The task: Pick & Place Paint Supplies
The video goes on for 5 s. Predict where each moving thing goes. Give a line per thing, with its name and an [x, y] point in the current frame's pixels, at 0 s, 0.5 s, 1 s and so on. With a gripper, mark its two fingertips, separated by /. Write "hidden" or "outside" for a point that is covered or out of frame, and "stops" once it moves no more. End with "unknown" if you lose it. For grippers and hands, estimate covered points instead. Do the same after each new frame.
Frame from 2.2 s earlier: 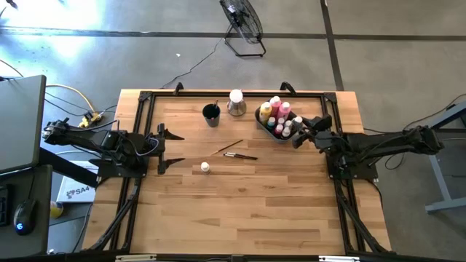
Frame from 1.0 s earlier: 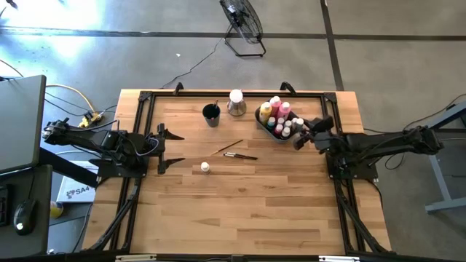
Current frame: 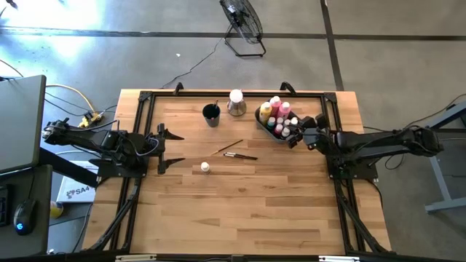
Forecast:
robot's right gripper: [291, 123]/[295, 120] [287, 125]/[291, 122] [284, 128]/[289, 124] [284, 128]/[291, 123] [288, 123]/[293, 118] [280, 150]/[280, 142] [276, 151]/[277, 145] [275, 152]/[276, 145] [267, 152]/[268, 145] stops

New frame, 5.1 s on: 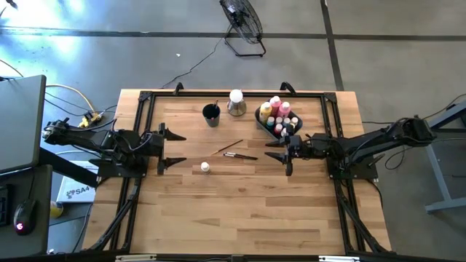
robot's left gripper: [186, 139]/[187, 158] [190, 138]/[192, 156] [191, 141]/[192, 154] [194, 142]/[195, 155] [196, 142]/[197, 155] [195, 136]/[198, 148] [204, 132]/[208, 142] [210, 132]/[214, 143] [209, 133]/[212, 144] [199, 131]/[203, 141] [192, 149]/[192, 161]

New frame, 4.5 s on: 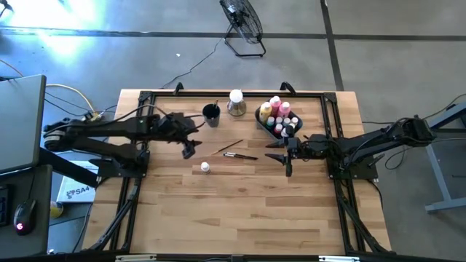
robot's left gripper: [199, 131]/[203, 141] [192, 149]/[192, 161] [190, 161]/[188, 173] [190, 163]/[188, 171] [188, 166]/[188, 167] [189, 166]/[189, 167] [192, 168]/[192, 168] [195, 171]/[195, 171] [199, 171]/[199, 171] [201, 170]/[201, 170] [206, 172]/[206, 172]

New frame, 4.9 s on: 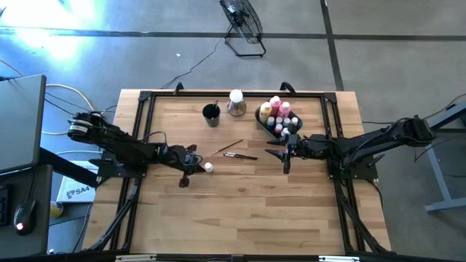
small pale paint bottle with white cap: [209, 168] [215, 168] [222, 168] [226, 168] [231, 168] [235, 168] [239, 167] stops
robot's left gripper: [205, 172]/[205, 172] [212, 173]/[212, 173] [218, 174]/[218, 174] [223, 168]/[223, 168] [223, 170]/[223, 170] [230, 173]/[230, 173] [234, 173]/[234, 173] stops

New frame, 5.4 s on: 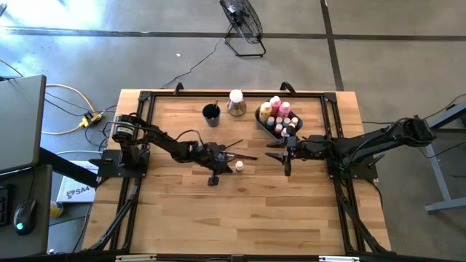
small pale paint bottle with white cap: [239, 167] [241, 167] [241, 167] [241, 167] [242, 167] [242, 167] [242, 167] [248, 167] [252, 169] stops
robot's left gripper: [232, 173]/[232, 173] [236, 170]/[236, 170] [236, 170]/[236, 170] [237, 169]/[237, 169] [233, 171]/[233, 171] [232, 171]/[232, 171] [234, 169]/[234, 169] [242, 170]/[242, 170] [247, 170]/[247, 170] [242, 165]/[242, 165] [241, 144]/[241, 144]

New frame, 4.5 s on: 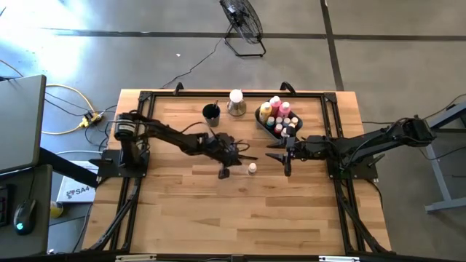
robot's left gripper: [242, 165]/[242, 165] [241, 144]/[241, 144] [227, 139]/[227, 139] [208, 140]/[208, 140] [204, 146]/[204, 146] [202, 144]/[202, 145] [202, 136]/[203, 140] [204, 137]/[205, 141] [209, 145]/[209, 149] [209, 147]/[210, 153] [211, 149]/[212, 156]

